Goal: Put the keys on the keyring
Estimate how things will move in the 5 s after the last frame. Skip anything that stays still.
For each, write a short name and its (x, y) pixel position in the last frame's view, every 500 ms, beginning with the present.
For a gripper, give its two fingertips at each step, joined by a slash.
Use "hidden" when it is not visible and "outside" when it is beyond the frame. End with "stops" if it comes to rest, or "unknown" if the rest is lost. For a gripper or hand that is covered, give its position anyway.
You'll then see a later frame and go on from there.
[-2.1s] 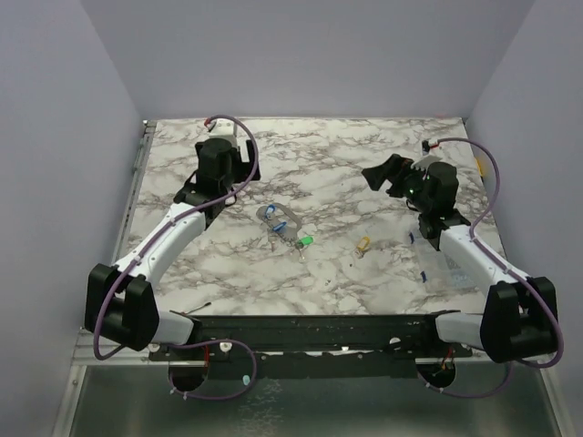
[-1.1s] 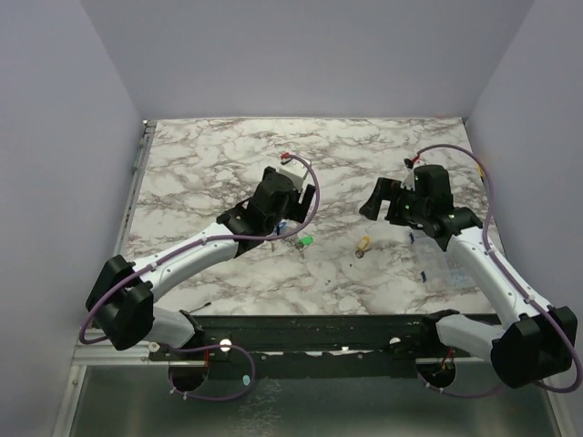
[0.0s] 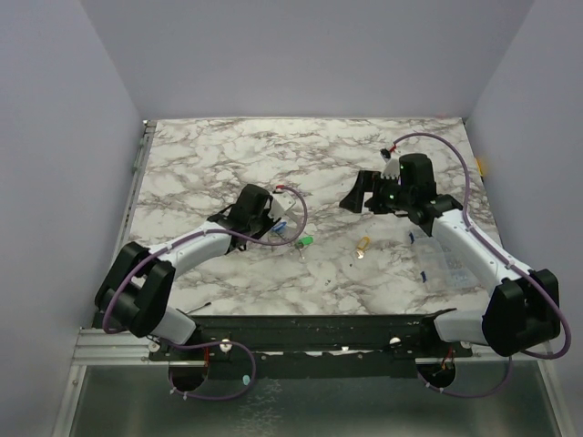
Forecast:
metal keyring plate with tagged keys: (281, 223) (281, 223) (281, 223) (281, 223) (283, 224) (285, 226) (289, 231) (295, 242) (293, 270) (299, 279) (301, 284)
robot's left gripper: (254, 220)/(260, 227) (255, 222)/(259, 228) (260, 222)/(264, 229) (261, 222)/(265, 227) (267, 226)/(267, 226) (271, 216)/(272, 216) (277, 210)/(277, 210) (291, 223)/(291, 223) (280, 255)/(280, 256) (292, 263)/(292, 263) (296, 268)/(296, 268)
robot's right gripper: (341, 203)/(365, 204) (339, 204)/(362, 204) (339, 204)/(361, 204) (339, 204)/(361, 204) (339, 205)/(361, 205) (340, 205)/(361, 202) (322, 218)/(333, 200) (314, 252)/(313, 224) (308, 263)/(306, 238) (300, 269)/(296, 251) (301, 275)/(295, 258)

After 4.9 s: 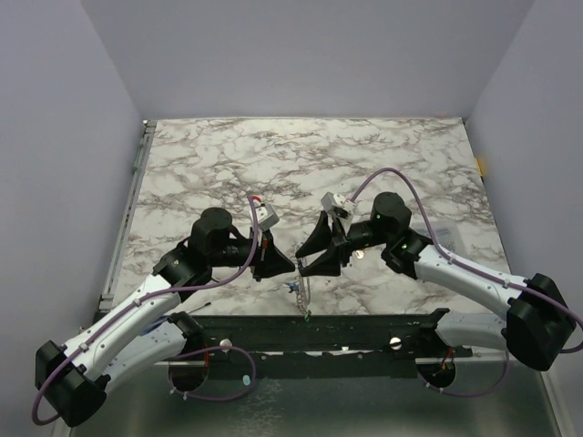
metal keyring plate with tagged keys: (302, 284) (300, 286) (301, 286) (301, 285) (302, 285) (302, 292) (316, 293) (332, 297) stops
robot's left gripper: (295, 267)/(295, 267) (295, 269)/(295, 269) (296, 270)/(296, 270) (296, 268)/(297, 268) (299, 269)/(299, 269) (300, 270)/(300, 270) (301, 268)/(301, 268) (292, 251)/(298, 257) (315, 268)/(326, 274) (326, 281)/(339, 282) (336, 287)/(345, 287)
robot's right gripper: (301, 274)/(296, 257) (299, 284)/(293, 267) (298, 283)/(292, 265) (294, 275)/(291, 257) (290, 269)/(290, 252) (303, 283)/(299, 266) (311, 288)/(306, 266) (326, 237)/(350, 227) (370, 221)/(401, 229) (381, 222)/(411, 234) (382, 224)/(413, 235)

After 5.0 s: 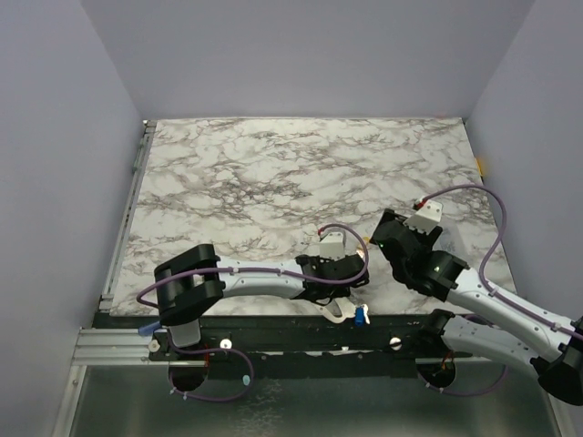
metal keyring plate with tagged keys: (332, 297) (332, 297) (331, 296) (331, 293) (328, 291) (319, 284) (314, 283) (317, 285) (320, 288) stops
robot's left gripper: (336, 286)/(345, 286) (343, 290)/(348, 290) (340, 289)/(348, 289) (329, 281)/(343, 282) (336, 278)/(343, 278) (320, 273)/(328, 276) (316, 270)/(328, 277) (306, 273)/(317, 280) (306, 266)/(328, 281) (281, 255)/(303, 262) (260, 229)/(289, 243)
robot's right gripper: (382, 224)/(412, 235) (383, 224)/(414, 234) (382, 224)/(412, 234) (380, 224)/(411, 233) (379, 225)/(410, 234) (375, 226)/(406, 233) (368, 226)/(398, 232) (360, 230)/(390, 233) (357, 231)/(386, 233) (352, 242)/(378, 243) (330, 270)/(346, 271)

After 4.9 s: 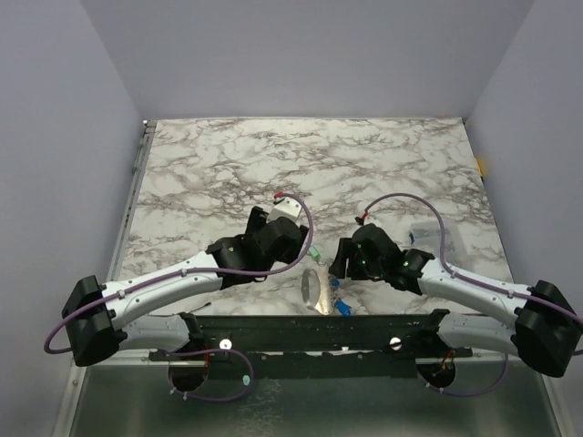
metal keyring plate with tagged keys: (319, 290) (319, 290) (319, 290) (325, 273) (325, 270) (327, 275) (332, 281) (333, 274) (333, 266) (337, 260) (338, 257)
robot's left gripper: (263, 230)/(292, 243) (251, 232)/(280, 246) (251, 232)/(280, 246) (251, 227)/(281, 240) (273, 224)/(299, 248) (314, 241)/(319, 281) (333, 256)/(330, 289) (336, 272)/(336, 273) (331, 260)/(331, 263) (335, 244)/(336, 246) (337, 246)/(338, 248)
robot's right gripper: (331, 269)/(347, 269) (328, 271)/(339, 273) (329, 273)/(335, 274) (325, 255)/(331, 255) (323, 256)/(327, 253) (327, 266)/(329, 261) (331, 274)/(332, 268) (332, 274)/(333, 268) (346, 266)/(354, 239) (341, 265)/(348, 243) (333, 254)/(340, 233)

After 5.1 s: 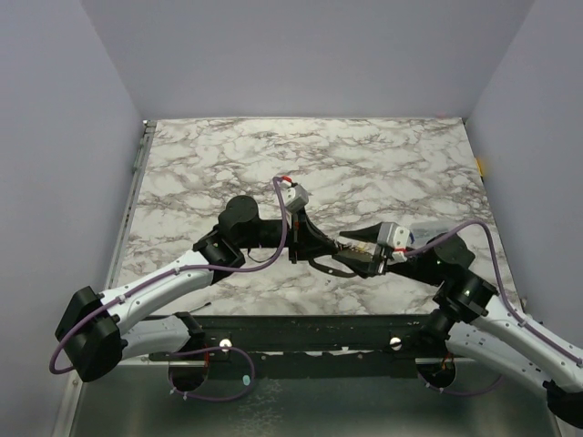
metal keyring plate with tagged keys: (338, 258) (336, 261) (334, 264) (332, 265) (330, 266) (329, 267) (328, 268) (328, 268) (328, 268) (316, 271) (296, 281)
robot's left gripper: (337, 247)/(338, 249) (336, 250)/(336, 252) (332, 253)/(332, 255) (329, 255)/(329, 257) (328, 258)/(328, 260) (324, 262)/(324, 265) (324, 262)/(324, 265) (324, 262)/(324, 265) (324, 262)/(324, 264) (318, 252)/(319, 262) (316, 251)/(316, 251)
robot's right gripper: (332, 254)/(339, 233) (332, 251)/(333, 244) (335, 252)/(337, 245) (329, 260)/(334, 236) (325, 259)/(331, 228) (321, 272)/(323, 241) (321, 276)/(321, 254) (320, 267)/(320, 256) (321, 266)/(321, 258) (326, 260)/(326, 260) (326, 258)/(327, 248)

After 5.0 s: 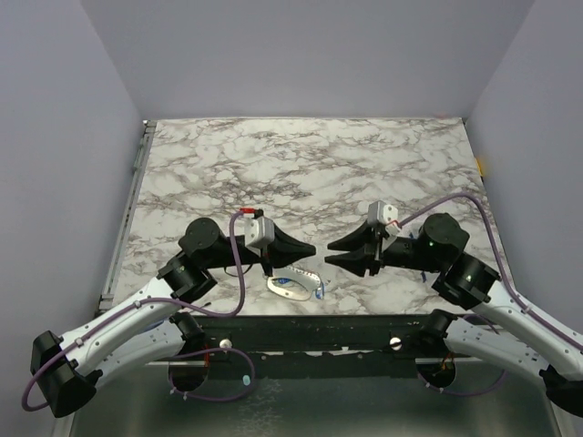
robot's left gripper: (315, 248)/(315, 249) (287, 237)/(296, 241) (288, 253)/(295, 255) (291, 258)/(298, 260) (291, 261)/(301, 265) (288, 261)/(296, 265) (287, 261)/(295, 265) (291, 264)/(291, 264) (282, 253)/(296, 260) (284, 263)/(291, 269) (289, 265)/(290, 266)
robot's right gripper: (326, 256)/(328, 244) (337, 242)/(358, 238) (341, 249)/(363, 247) (342, 252)/(363, 247) (341, 251)/(362, 246) (341, 253)/(361, 247) (340, 253)/(360, 248) stops

